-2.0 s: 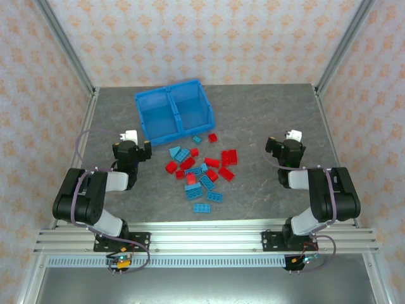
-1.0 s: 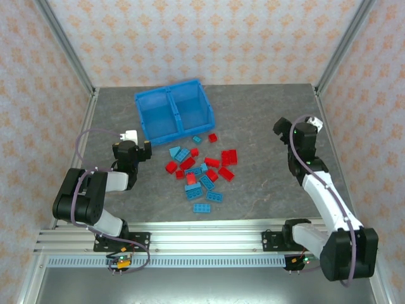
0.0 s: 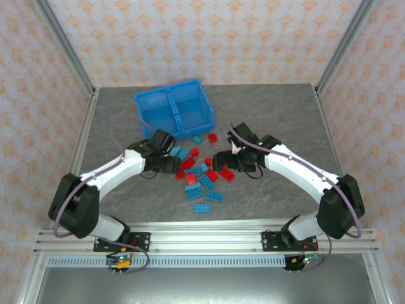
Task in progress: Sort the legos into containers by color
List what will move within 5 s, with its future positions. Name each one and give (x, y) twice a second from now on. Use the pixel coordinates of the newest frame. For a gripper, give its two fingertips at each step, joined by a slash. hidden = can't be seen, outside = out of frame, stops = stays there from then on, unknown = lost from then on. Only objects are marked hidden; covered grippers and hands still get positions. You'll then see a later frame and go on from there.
small red brick: hidden (171, 168) (171, 168) hidden hidden (159, 124) stops
robot's left gripper: (157, 165)/(176, 167) (166, 165)/(177, 167) (166, 163)/(172, 164) (150, 110)/(157, 110) (154, 117)/(163, 116) (149, 107)/(163, 105) (156, 151)/(171, 168) (153, 162)/(168, 184) (148, 165)/(165, 185) (154, 164)/(171, 184) (140, 158)/(163, 168)
robot's right gripper: (217, 167)/(239, 167) (219, 166)/(242, 166) (221, 165)/(243, 166) (223, 157)/(246, 158) (229, 158)/(252, 160) (228, 157)/(252, 158) (203, 144)/(219, 143) (192, 137)/(203, 137) (193, 139)/(201, 139) (203, 145)/(210, 145) (185, 104)/(192, 104)

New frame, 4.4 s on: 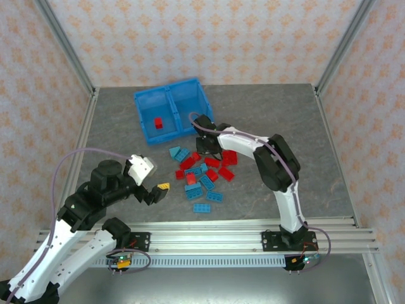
long blue brick: (182, 155) (182, 155) (182, 155) (182, 155) (182, 155) (181, 154) (180, 153) (176, 155) (174, 158) (174, 159) (186, 157)
robot's left gripper: (151, 163)/(168, 183) (148, 158)/(168, 173) (133, 167)/(157, 168) (144, 173)/(166, 167) (163, 161)/(183, 153) (165, 156)/(182, 148) (169, 151)/(179, 147) (161, 150)/(174, 143) (163, 158)/(180, 148) (167, 158)/(177, 151) (169, 151)/(181, 145)
robot's right gripper: (202, 149)/(209, 148) (188, 108)/(196, 108) (184, 109)/(196, 111) (190, 110)/(204, 111) (217, 152)/(233, 150) (224, 159)/(240, 154) (222, 160)/(239, 155) (220, 161)/(236, 156) (220, 161)/(236, 156) (219, 166)/(236, 161) (218, 165)/(235, 161)

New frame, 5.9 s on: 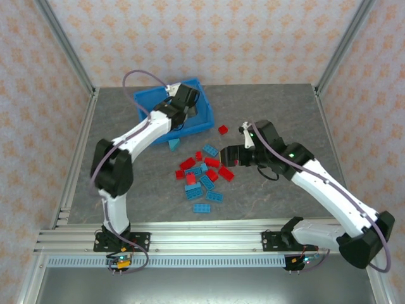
long blue brick: (211, 150) hidden (211, 150) (213, 150) (213, 149) hidden hidden hidden hidden (196, 118) (196, 118)
robot's left gripper: (175, 109)/(189, 105) (156, 138)/(177, 150) (159, 171)/(169, 197) (164, 174)/(172, 200) (163, 175)/(172, 201) (164, 175)/(172, 201) (156, 162)/(173, 180) (138, 165)/(161, 163) (155, 163)/(175, 156) (162, 151)/(182, 143) (164, 143)/(183, 136)
robot's right gripper: (223, 156)/(244, 153) (205, 153)/(221, 148) (207, 151)/(217, 147) (207, 139)/(214, 137) (203, 139)/(215, 134) (211, 149)/(217, 147) (193, 99)/(199, 99) (187, 110)/(197, 109) (196, 104)/(212, 102) (224, 173)/(243, 170) (224, 175)/(242, 172)

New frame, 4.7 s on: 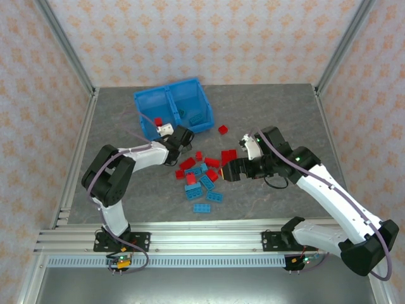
robot's left gripper: (163, 150)/(182, 142) (162, 145)/(179, 138) (166, 145)/(176, 141) (172, 141)/(182, 138) (186, 80)/(197, 78) (182, 103)/(194, 101) (177, 89)/(192, 87) (155, 122)/(173, 139) (159, 169)/(168, 196) (164, 175)/(169, 203) (141, 160)/(160, 181)
robot's right gripper: (224, 174)/(243, 171) (225, 176)/(243, 173) (228, 179)/(246, 175) (228, 174)/(247, 172) (230, 158)/(251, 160) (232, 156)/(253, 158) (229, 149)/(252, 149) (213, 134)/(233, 129) (218, 131)/(232, 125) (222, 132)/(227, 130) (199, 118)/(205, 116)

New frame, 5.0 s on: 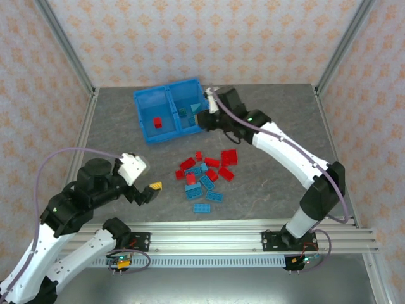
robot's left gripper: (142, 161)/(161, 182) (102, 158)/(131, 164) (106, 159)/(135, 164) (134, 158)/(160, 161) (184, 158)/(203, 157) (195, 154)/(205, 154) (196, 154)/(200, 154) (189, 102)/(194, 101) (153, 94)/(157, 93) (151, 108)/(159, 107) (153, 99)/(163, 96)
robot's right gripper: (200, 118)/(206, 116) (153, 117)/(159, 116) (149, 128)/(159, 125) (176, 121)/(188, 117) (225, 164)/(240, 160) (231, 171)/(247, 168) (232, 169)/(249, 167) (234, 164)/(251, 164) (237, 162)/(254, 163) (237, 162)/(254, 163) (240, 164)/(261, 167)

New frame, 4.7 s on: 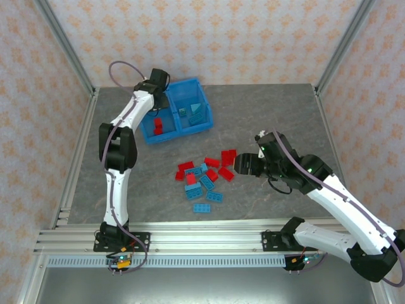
long red brick: (212, 163) (212, 163) (212, 163) (212, 162) (211, 161) (211, 158) (192, 148) (174, 138) (155, 129) (153, 129) (152, 129)
robot's left gripper: (151, 106)/(160, 104) (172, 112)/(185, 117) (177, 168)/(184, 191) (175, 172)/(182, 195) (173, 173)/(182, 196) (172, 170)/(182, 193) (163, 158)/(179, 180) (121, 162)/(146, 159) (116, 168)/(142, 163) (128, 172)/(151, 165) (160, 177)/(175, 172)
robot's right gripper: (238, 163)/(255, 164) (237, 163)/(256, 166) (217, 158)/(228, 158) (212, 165)/(223, 159) (207, 165)/(216, 159) (208, 160)/(213, 158) (201, 118)/(208, 118) (160, 104)/(166, 104) (150, 123)/(159, 123) (152, 110)/(163, 109) (214, 149)/(230, 147)

